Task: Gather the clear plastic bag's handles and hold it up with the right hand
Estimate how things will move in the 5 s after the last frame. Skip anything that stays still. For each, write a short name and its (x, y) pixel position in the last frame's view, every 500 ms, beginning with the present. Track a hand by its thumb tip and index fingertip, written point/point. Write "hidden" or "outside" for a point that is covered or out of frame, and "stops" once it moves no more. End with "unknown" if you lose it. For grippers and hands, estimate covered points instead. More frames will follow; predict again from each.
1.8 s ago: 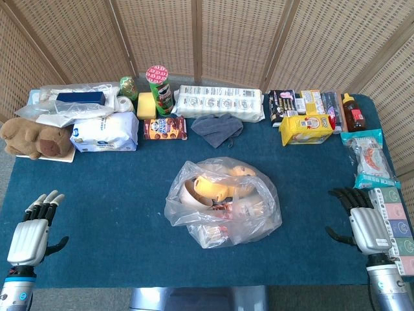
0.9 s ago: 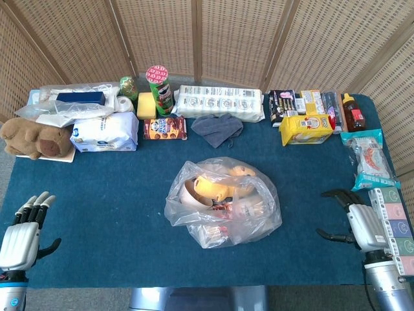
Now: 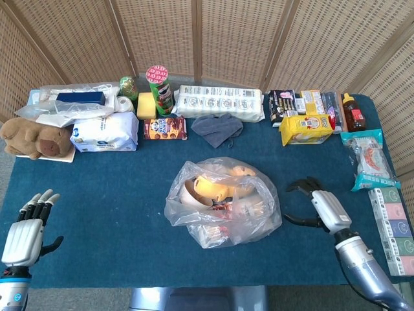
left robot hand: (62, 237)/(59, 195) (62, 237)/(59, 196) (61, 238)/(58, 197) (61, 238)/(58, 197) (63, 238)/(60, 197) (65, 237)/(62, 197) (72, 231)/(73, 191) (94, 217)/(104, 179) (127, 207)/(149, 174) (156, 208)/(184, 181) (176, 197)/(194, 180)
right robot hand: (284, 216)/(287, 190) (265, 217)/(273, 191) (239, 220)/(251, 196) (224, 212)/(228, 201) (232, 191)/(215, 194) (248, 170)/(214, 183) (274, 161)/(242, 170) (290, 161)/(250, 166) (286, 168)/(245, 170) stops

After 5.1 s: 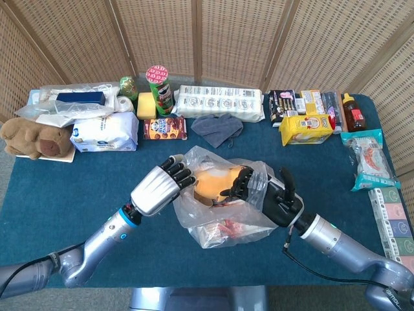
left robot hand: (179, 194)/(195, 179) (169, 201)/(185, 184) (158, 208)/(176, 190) (172, 204)/(189, 192) (186, 203)/(202, 192) (186, 193)/(202, 183) (189, 185)/(209, 169) (198, 178)/(220, 158) (211, 173)/(236, 151) (223, 169)/(250, 147) (232, 168)/(259, 146)
right robot hand: (283, 169)/(243, 170) (283, 168)/(242, 170) (282, 167)/(242, 170) (284, 167)/(244, 170) (287, 169)/(245, 169) (285, 171)/(244, 170) (273, 176)/(232, 176) (261, 180)/(222, 178) (254, 182)/(215, 174) (255, 180)/(214, 169) (256, 176)/(217, 167)

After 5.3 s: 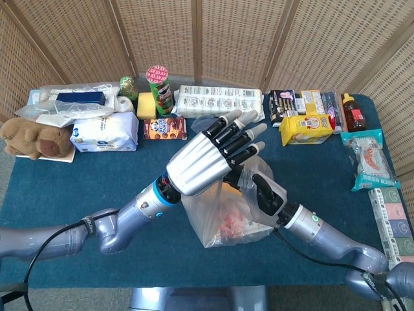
clear plastic bag with groceries: (228, 194) (227, 194) (227, 194) (227, 194) (227, 194) (227, 194) (228, 195) (230, 195) (234, 193) (237, 185) (239, 178)
left robot hand: (236, 167)/(263, 144) (242, 166)/(270, 142) (246, 165)/(274, 141) (242, 162)/(270, 138) (235, 160)/(264, 136) (228, 161)/(257, 136) (202, 171)/(233, 142) (148, 188)/(174, 152) (105, 216)/(122, 174) (91, 238)/(103, 194) (87, 251)/(98, 205)
right robot hand: (254, 176)/(217, 165) (246, 176)/(210, 169) (238, 174)/(203, 173) (239, 175)/(202, 178) (242, 174)/(210, 182) (243, 174)/(224, 174) (251, 169)/(233, 164) (258, 163)/(241, 157) (266, 153)/(250, 144) (282, 134)/(259, 122) (298, 115)/(268, 102)

